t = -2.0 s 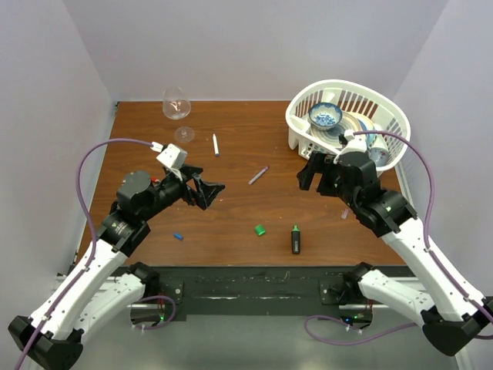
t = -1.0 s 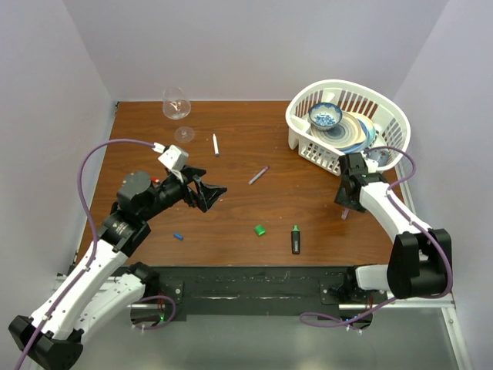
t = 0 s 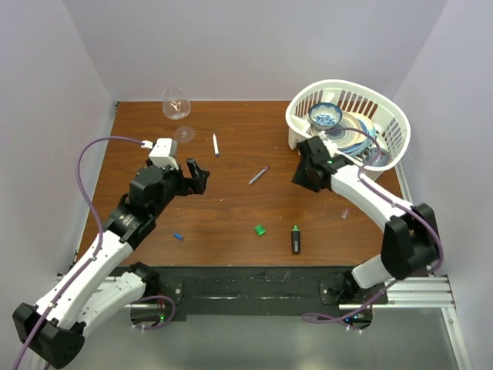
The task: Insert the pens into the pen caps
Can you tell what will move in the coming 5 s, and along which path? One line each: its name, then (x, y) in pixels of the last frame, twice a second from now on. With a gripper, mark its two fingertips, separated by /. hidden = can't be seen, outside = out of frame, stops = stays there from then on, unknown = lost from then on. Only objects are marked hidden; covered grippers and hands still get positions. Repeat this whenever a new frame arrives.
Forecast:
purple pen: (259, 175) (259, 175) (259, 175) (262, 178) (263, 185) (256, 188) (245, 188) (239, 193) (237, 192) (211, 178) (192, 169)
robot's left gripper: (182, 170)/(207, 172) (180, 168)/(205, 171) (181, 167)/(206, 172) (180, 167)/(205, 172) (192, 177)/(213, 184) (224, 197)/(234, 204) (238, 197)/(243, 202) (242, 199)/(244, 201) (241, 200)/(241, 201) (216, 175)/(217, 175) (193, 172)/(194, 172)
robot's right gripper: (297, 181)/(307, 185) (268, 168)/(276, 172) (264, 168)/(272, 172) (265, 171)/(269, 173) (269, 184)/(269, 184) (256, 175)/(257, 176) (245, 178)/(245, 178) (238, 184)/(239, 184) (239, 180)/(249, 181) (311, 168)/(326, 174) (344, 196)/(358, 204)

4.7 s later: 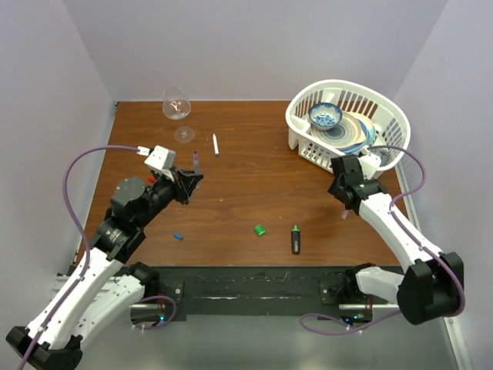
purple pen: (196, 170) (187, 169) (184, 167) (183, 167) (182, 168) stops
robot's left gripper: (200, 173)/(200, 173) (191, 171)/(191, 171) (187, 170)/(188, 170) (187, 170)/(187, 170) (186, 170)/(186, 171) stops
robot's right gripper: (338, 189)/(351, 197) (343, 199)/(357, 207) (341, 194)/(354, 202) (341, 197)/(355, 206) (342, 207)/(354, 215) (341, 211)/(351, 217) (341, 211)/(349, 216) (334, 205)/(337, 206) (328, 181)/(330, 181) (295, 172)/(297, 171) (272, 199)/(273, 197)

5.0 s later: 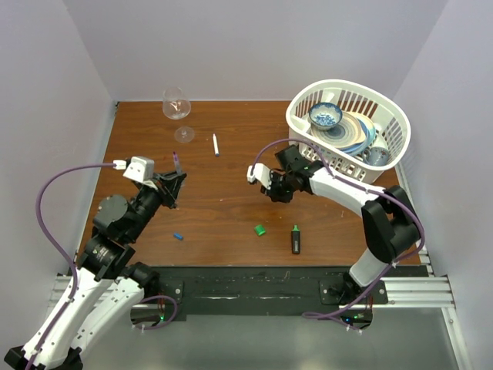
robot's right gripper: (272, 199)/(273, 197) (268, 212)/(268, 210) (266, 214)/(264, 208) (266, 214)/(263, 206) (264, 215)/(262, 207) (249, 185)/(257, 156) (235, 173)/(255, 164) (254, 151)/(272, 168) (260, 171)/(275, 191) (271, 197)/(276, 206) (269, 204)/(275, 213)

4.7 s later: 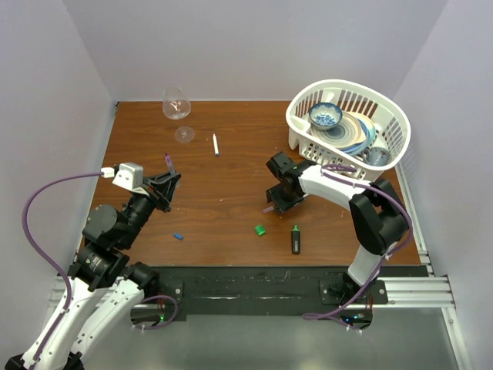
purple pen: (172, 170) (172, 170) (176, 170) (213, 188) (227, 194) (229, 195) (228, 196) (231, 202) (231, 208) (232, 208) (225, 187)
translucent purple pen cap: (268, 209) (268, 210) (273, 212) (260, 176) (241, 163) (235, 165) (231, 178) (234, 186) (234, 192) (238, 193) (229, 171)
robot's left gripper: (177, 171)/(178, 172) (177, 171)/(178, 172) (179, 171)/(180, 172) (219, 191)/(219, 191) (231, 200)/(231, 200) (232, 201)/(232, 201) (231, 201)/(231, 201) (233, 204)/(233, 205) (234, 211)/(234, 211) (232, 214)/(233, 214) (225, 189)/(226, 190)
robot's right gripper: (270, 202)/(275, 211) (270, 207)/(273, 212) (274, 210)/(274, 211) (263, 170)/(264, 170) (238, 156)/(239, 156) (234, 162)/(234, 161) (230, 176)/(231, 175) (232, 184)/(233, 183) (233, 193)/(233, 193) (236, 196)/(237, 196) (243, 204)/(257, 200)

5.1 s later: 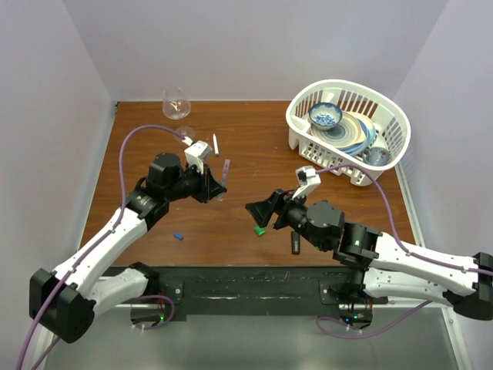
purple pen: (223, 182) (216, 194) (211, 201) stops
translucent purple pen cap: (226, 166) (217, 180) hidden hidden hidden hidden (211, 190) stops
white pen with blue tip: (216, 145) (216, 145) (216, 145) (216, 145) hidden hidden (216, 145) (216, 145) (214, 144) (215, 155) (220, 160)
robot's left gripper: (224, 188)/(225, 188) (216, 200)/(216, 200) (210, 207)/(211, 207) (209, 206)/(212, 206) (208, 206)/(214, 205) (209, 167)/(218, 166) (214, 142)/(222, 142) (211, 140)/(218, 140) (210, 139)/(216, 139) (214, 146)/(214, 146) (221, 155)/(221, 155)
robot's right gripper: (247, 204)/(264, 200) (266, 213)/(289, 211) (274, 212)/(296, 209) (274, 212)/(297, 210) (275, 212)/(297, 210) (274, 214)/(296, 211) (278, 212)/(301, 208) (279, 210)/(303, 206) (279, 210)/(303, 205) (277, 210)/(302, 205) (269, 211)/(293, 206)

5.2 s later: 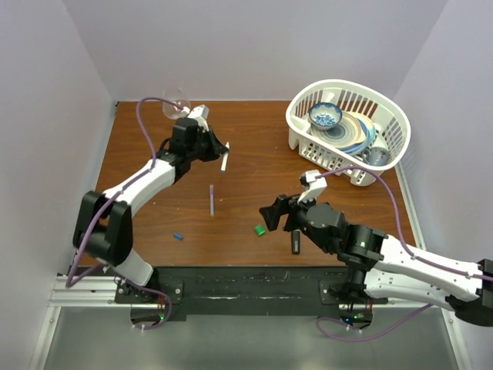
white pen with blue tip: (225, 156) (229, 167) (229, 170) (231, 175) (244, 178) (262, 181) (264, 183) (264, 183) (264, 183) (266, 182) (277, 181)
robot's left gripper: (226, 150)/(226, 150) (230, 158)/(230, 158) (229, 161)/(229, 161) (228, 164)/(228, 164) (198, 172)/(210, 163) (175, 226)/(175, 226) (167, 245)/(167, 245) (172, 247)/(172, 247) (176, 244)/(176, 244) (186, 215)/(186, 215) (172, 212)/(179, 208)
robot's right gripper: (261, 208)/(283, 202) (236, 187)/(249, 185) (225, 183)/(232, 181) (222, 181)/(223, 181) (243, 188)/(243, 188) (257, 190)/(257, 189) (259, 190)/(260, 190) (259, 190)/(260, 189) (259, 190)/(260, 189) (262, 189)/(262, 189) (271, 188)/(272, 187)

